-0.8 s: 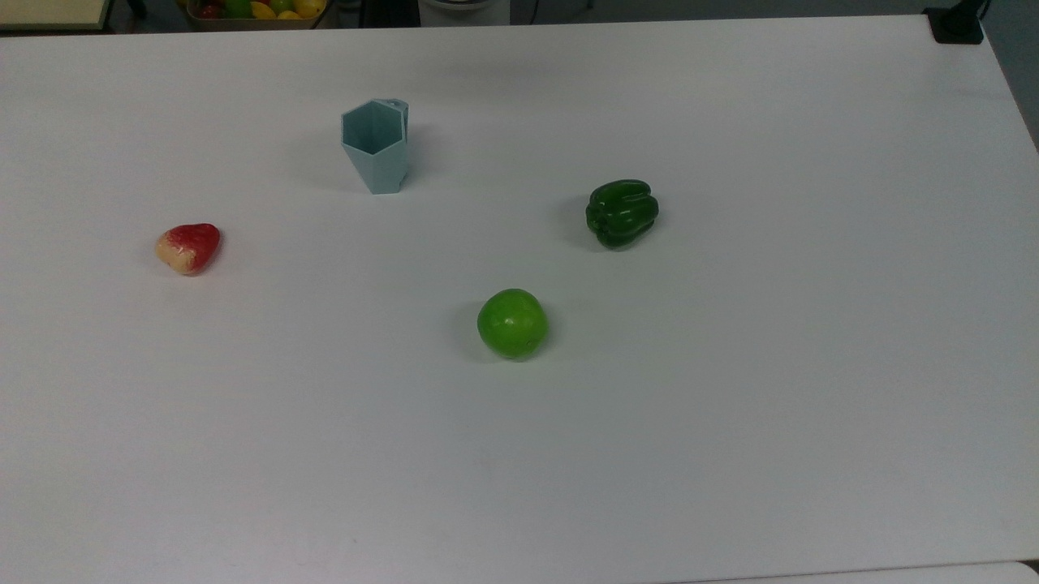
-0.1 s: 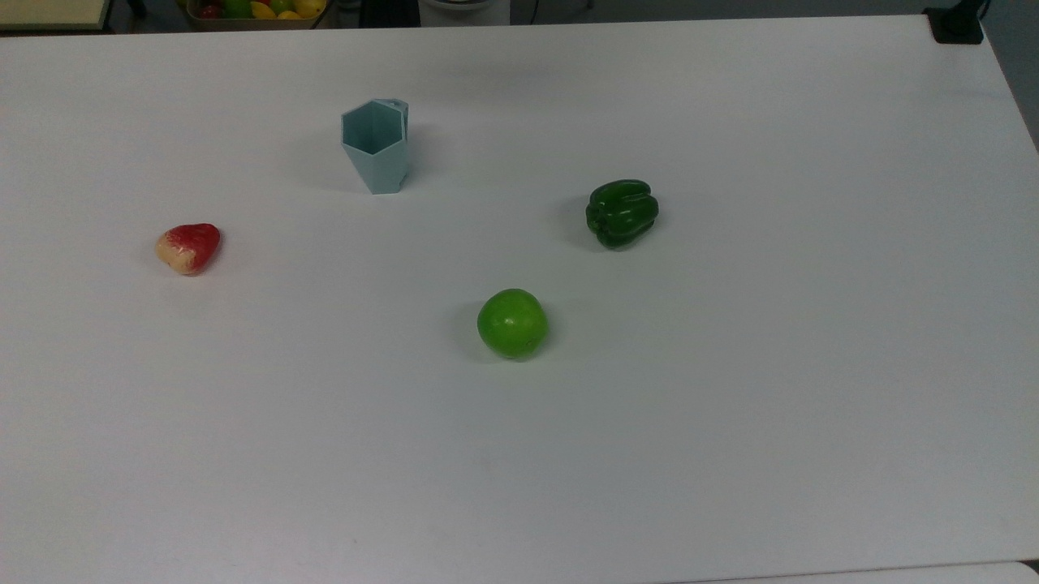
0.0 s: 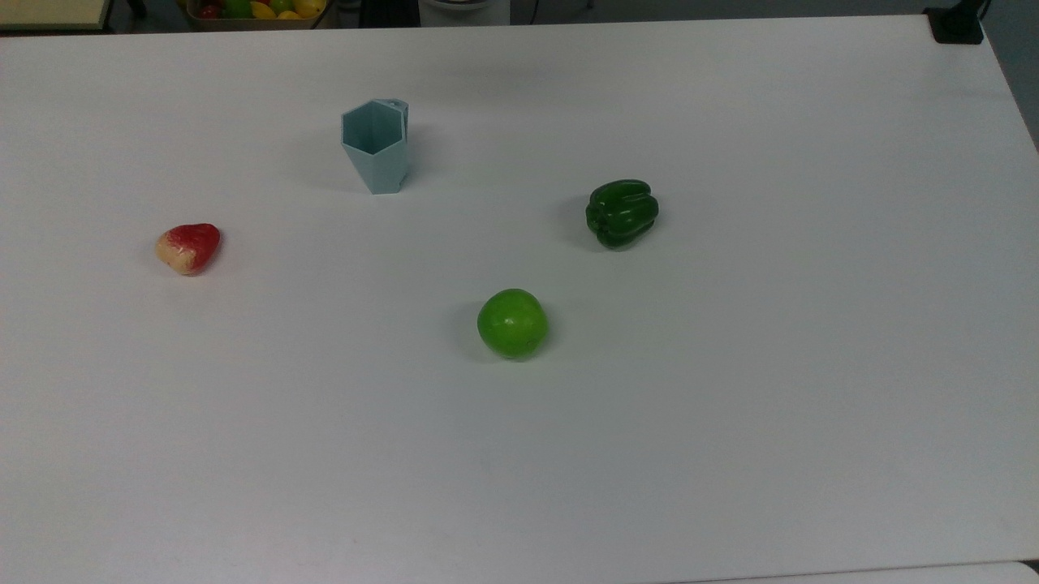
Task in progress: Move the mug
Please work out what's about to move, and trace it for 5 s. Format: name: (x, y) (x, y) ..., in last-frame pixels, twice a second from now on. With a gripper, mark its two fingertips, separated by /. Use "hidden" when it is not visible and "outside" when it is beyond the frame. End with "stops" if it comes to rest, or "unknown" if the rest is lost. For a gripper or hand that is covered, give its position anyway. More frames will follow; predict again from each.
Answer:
gripper: outside outside outside outside (348, 20)/(420, 36) (357, 63)/(419, 85) (351, 73)/(409, 97) (360, 92)/(416, 115) (367, 98)/(418, 119) (373, 108)/(417, 126) (376, 112)/(415, 129)

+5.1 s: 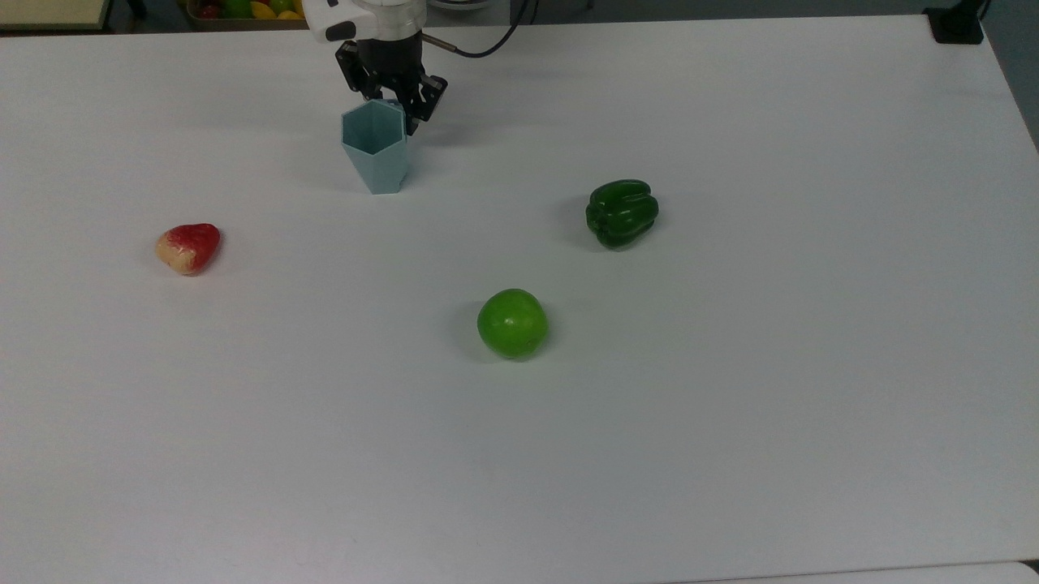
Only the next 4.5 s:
light blue hexagonal mug: (377, 144) (373, 148) (367, 152) (322, 160) (291, 217) (305, 281) (322, 297) (326, 302) stops
gripper: (379, 115)/(412, 129) (386, 120)/(405, 128) (384, 123)/(401, 130) (354, 128)/(372, 135) (320, 196)/(337, 206) (330, 251)/(347, 261) (348, 266)/(365, 275) (342, 265)/(372, 282) (316, 231)/(376, 268) (275, 66)/(349, 97)

